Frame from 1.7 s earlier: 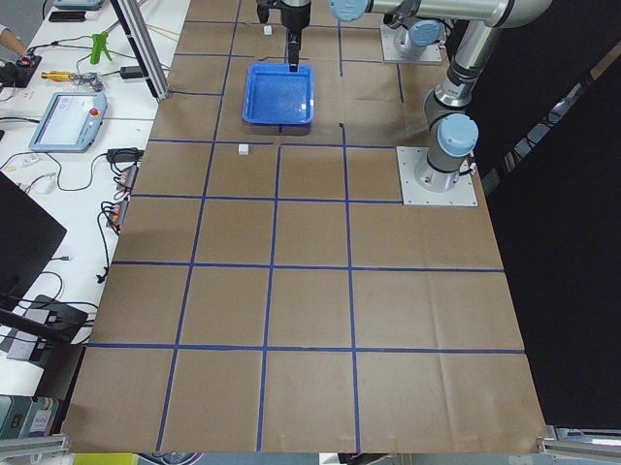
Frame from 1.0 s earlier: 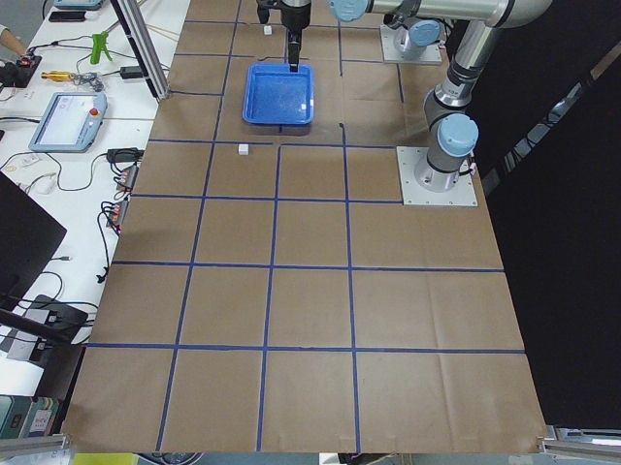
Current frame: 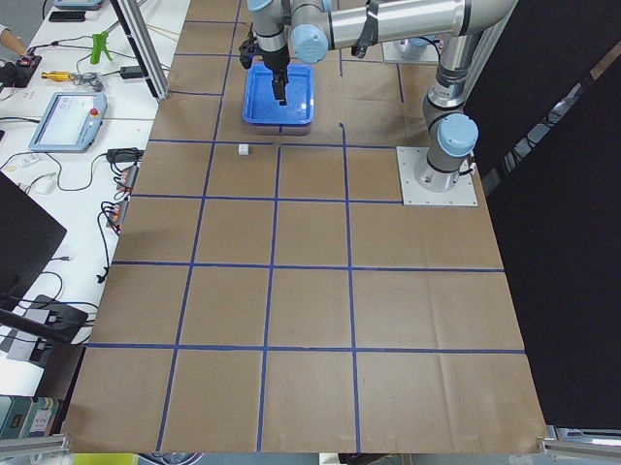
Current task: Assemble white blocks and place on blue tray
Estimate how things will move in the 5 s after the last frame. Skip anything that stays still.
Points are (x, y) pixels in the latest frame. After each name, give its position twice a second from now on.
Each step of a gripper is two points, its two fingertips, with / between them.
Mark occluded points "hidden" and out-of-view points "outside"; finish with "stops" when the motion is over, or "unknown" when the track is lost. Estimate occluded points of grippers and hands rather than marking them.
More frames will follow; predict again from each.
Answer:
small white block: (244, 149) (244, 149) (244, 149) (244, 147) (247, 138) (249, 129) (262, 109) (275, 97) (285, 97) stops
right gripper: (282, 105)/(281, 97) (257, 131)/(257, 123) (246, 150)/(247, 140) (244, 157)/(245, 146) (245, 146)/(249, 137) (246, 134)/(252, 128) (258, 112)/(266, 107) (270, 99)/(280, 96) (280, 98)/(290, 97) (277, 95)/(294, 95) (275, 90)/(298, 89)
left gripper: outside outside outside outside outside (257, 15)/(278, 15) (258, 22)/(278, 23) (260, 28)/(276, 28) (263, 30)/(273, 30) (262, 24)/(272, 24) (262, 22)/(272, 22)

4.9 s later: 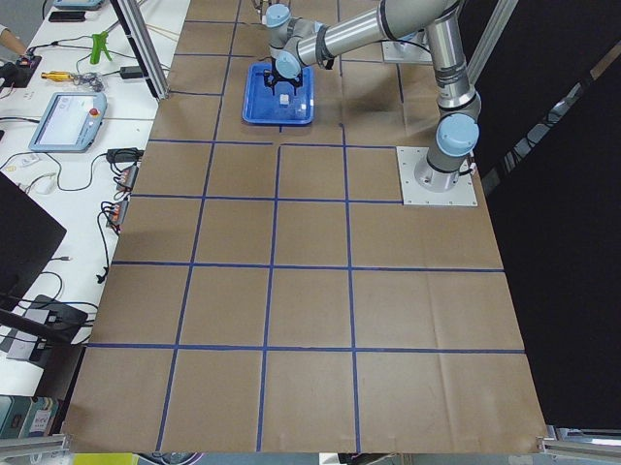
small white block: (266, 19) (269, 32) (273, 45) (276, 58) (280, 73) (283, 87) (284, 90) stops
right gripper: (274, 93)/(296, 93) (281, 81)/(304, 78) (288, 68)/(311, 62) (296, 56)/(319, 47) (300, 57)/(313, 49) (304, 59)/(307, 52) (305, 61)/(306, 54) stops
left gripper: (261, 19)/(271, 19) (265, 32)/(275, 32) (268, 44)/(278, 44) (272, 57)/(282, 57) (275, 71)/(286, 72) (278, 85)/(289, 86) (279, 88)/(290, 89) stops

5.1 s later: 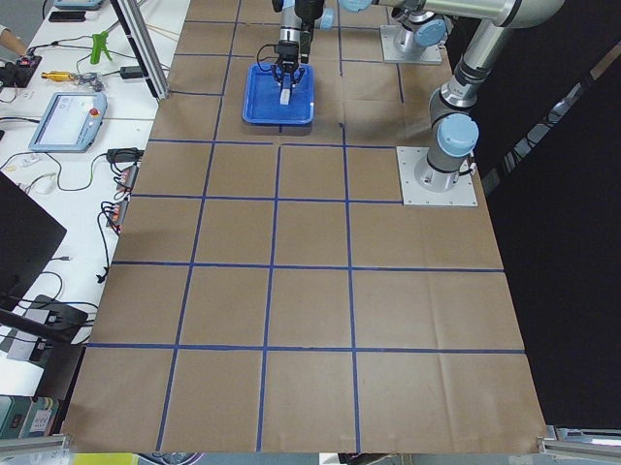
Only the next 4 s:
left gripper: (280, 91)/(291, 93) (279, 91)/(292, 93) (279, 91)/(293, 93) (278, 91)/(294, 93) (271, 77)/(290, 79) (265, 63)/(287, 65) outside outside outside

